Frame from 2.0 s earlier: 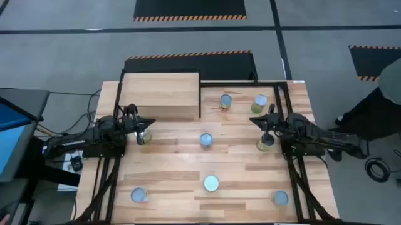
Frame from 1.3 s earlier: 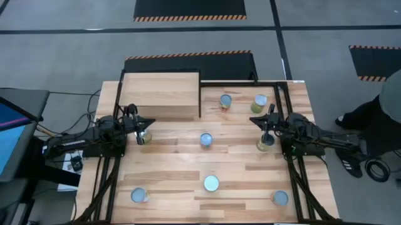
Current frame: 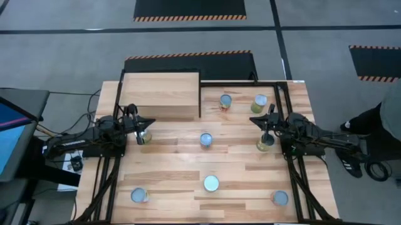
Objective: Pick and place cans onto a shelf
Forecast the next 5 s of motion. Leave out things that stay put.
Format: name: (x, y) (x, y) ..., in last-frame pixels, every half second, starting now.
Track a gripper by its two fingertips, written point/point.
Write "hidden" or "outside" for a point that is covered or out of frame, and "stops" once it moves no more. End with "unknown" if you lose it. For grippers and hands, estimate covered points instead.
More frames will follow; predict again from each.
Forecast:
robot's left gripper: (156, 120)/(156, 120) (153, 124)/(153, 124) (143, 125)/(143, 125) (162, 133)/(162, 133) (165, 152)/(165, 152) (148, 180)/(146, 185) (142, 181)/(142, 187) (144, 182)/(143, 189) stops

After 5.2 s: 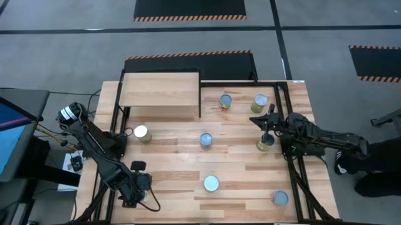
red labeled can: (140, 196) (143, 194) (167, 153) (154, 92) (151, 76) (147, 67) (147, 70) stops
robot's left gripper: (144, 186)/(143, 192) (147, 188)/(147, 188) (162, 142)/(162, 142) (147, 83)/(147, 83) (144, 63)/(144, 63) (141, 61)/(141, 61) (142, 67)/(142, 67) stops

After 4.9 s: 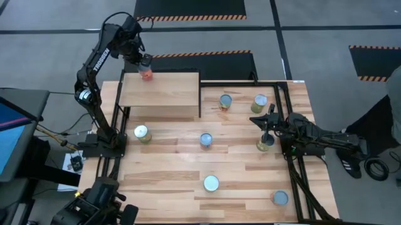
robot's left gripper: (139, 65)/(139, 65) (140, 68)/(140, 68) (136, 66)/(139, 67) (128, 54)/(132, 56) (137, 69)/(137, 69) (147, 101)/(148, 101) (154, 108)/(154, 108) (151, 105)/(151, 105) stops
robot's right gripper: (250, 119)/(250, 118) (250, 119)/(250, 118) (250, 119)/(250, 118) (250, 119)/(250, 118) (250, 119)/(250, 118) (250, 119)/(250, 118) (250, 119)/(250, 118) (256, 110)/(256, 109) (258, 103)/(259, 102) (254, 104)/(258, 101) (252, 102)/(257, 99)

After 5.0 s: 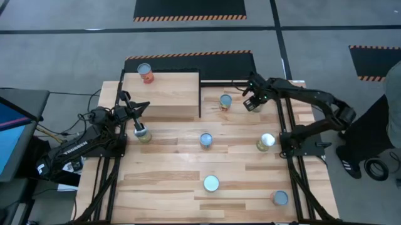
green labeled can: (259, 104) (258, 101) (254, 98) (235, 81) (204, 73) (185, 76) (177, 80) (174, 82) stops
robot's right gripper: (252, 102)/(257, 99) (252, 101)/(252, 100) (252, 99)/(252, 99) (240, 82)/(240, 82) (207, 74)/(207, 74) (185, 88)/(185, 88) (181, 87)/(181, 86) (180, 86)/(179, 86) (179, 86)/(178, 82) (182, 79)/(181, 79) (182, 84)/(182, 84)

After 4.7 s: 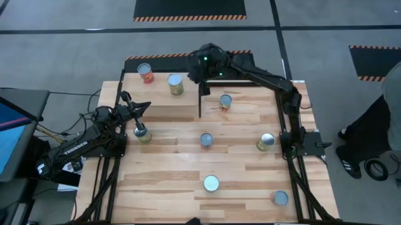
green labeled can: (175, 84) (175, 84) (175, 84) (165, 77) stops
robot's left gripper: (151, 102)/(151, 102) (151, 102)/(151, 102) (151, 102)/(151, 102) (151, 102)/(151, 102) (151, 102)/(151, 102) (156, 97)/(156, 97) (174, 94)/(176, 95) (188, 83)/(191, 84) (186, 80)/(187, 80) (183, 79)/(183, 80) (180, 79)/(180, 79)
robot's right gripper: (189, 78)/(189, 78) (182, 86)/(182, 86) (183, 88)/(183, 88) (179, 87)/(179, 87) (174, 85)/(174, 85) (189, 78)/(189, 78) (206, 77)/(206, 77) stops

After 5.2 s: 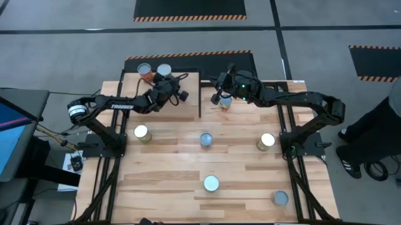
green labeled can: (165, 75) (165, 75) (165, 75) (168, 74) (171, 73) (171, 72) stops
robot's left gripper: (179, 77)/(180, 78) (180, 76)/(180, 76) (179, 72)/(179, 72) (189, 76)/(189, 76) (191, 76)/(191, 76) (191, 72)/(191, 72) (191, 67)/(192, 68) (193, 72)/(193, 72) (172, 67)/(172, 67) (166, 70)/(166, 71) (171, 67)/(171, 72)
robot's right gripper: (207, 77)/(207, 77) (207, 77)/(207, 77) (207, 77)/(207, 77) (207, 77)/(207, 77) (207, 77)/(207, 77) (208, 74)/(208, 74) (208, 74)/(208, 74) (208, 75)/(208, 75) (213, 74)/(213, 74) (209, 83)/(209, 83) (210, 86)/(210, 85)

